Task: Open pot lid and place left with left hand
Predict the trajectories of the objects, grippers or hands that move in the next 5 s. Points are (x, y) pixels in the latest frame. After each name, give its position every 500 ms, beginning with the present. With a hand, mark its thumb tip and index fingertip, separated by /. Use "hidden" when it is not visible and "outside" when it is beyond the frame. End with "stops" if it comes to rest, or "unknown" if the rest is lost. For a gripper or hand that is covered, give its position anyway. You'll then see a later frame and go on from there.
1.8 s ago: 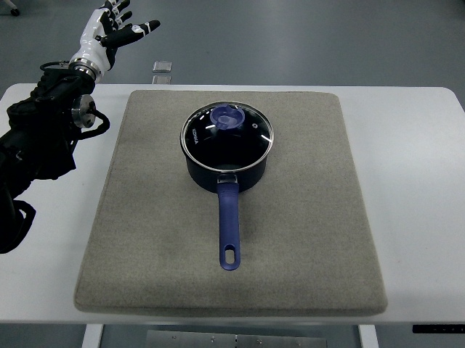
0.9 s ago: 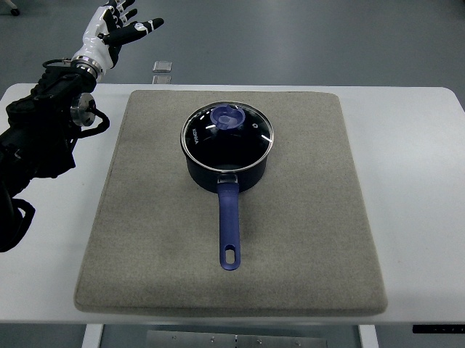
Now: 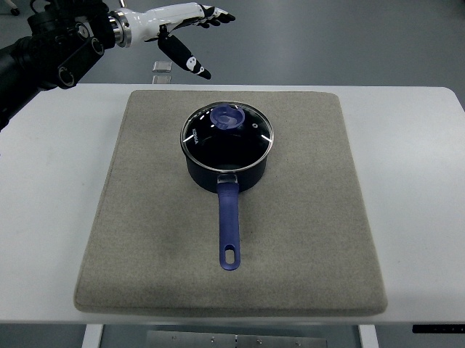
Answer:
white and black robot hand: (210, 78)/(235, 19) (200, 98)/(245, 57) (198, 110)/(254, 80) (203, 117)/(265, 100) (201, 121)/(265, 111) (195, 127)/(257, 116) (192, 130)/(253, 118) (195, 130)/(256, 116) (196, 130)/(258, 116) (195, 127)/(256, 113) (199, 127)/(251, 116)

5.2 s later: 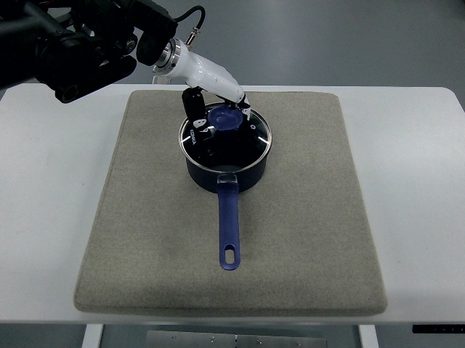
glass pot lid with blue knob: (225, 137) (227, 136) (228, 134) (219, 110) (210, 86) (195, 69) (157, 77) (138, 114) (136, 141) (140, 146) (144, 152)
white and black robot hand: (201, 128)/(248, 120) (207, 126)/(251, 120) (210, 123)/(252, 117) (204, 101)/(239, 92) (197, 80)/(226, 68) (185, 65)/(208, 51) (148, 74)/(169, 58) (130, 111)/(151, 97) (129, 137)/(150, 125) (133, 143)/(155, 130) (137, 149)/(159, 136)

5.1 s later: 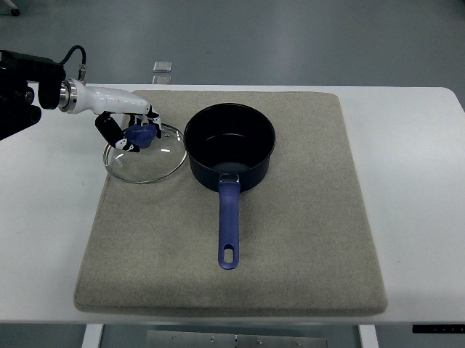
white and black robot hand: (138, 150)/(160, 137) (138, 144)/(159, 131) (136, 144)/(156, 130) (137, 143)/(164, 120) (137, 142)/(172, 109) (138, 141)/(179, 100) outside outside outside (84, 0)/(58, 0) (90, 0)/(63, 0)

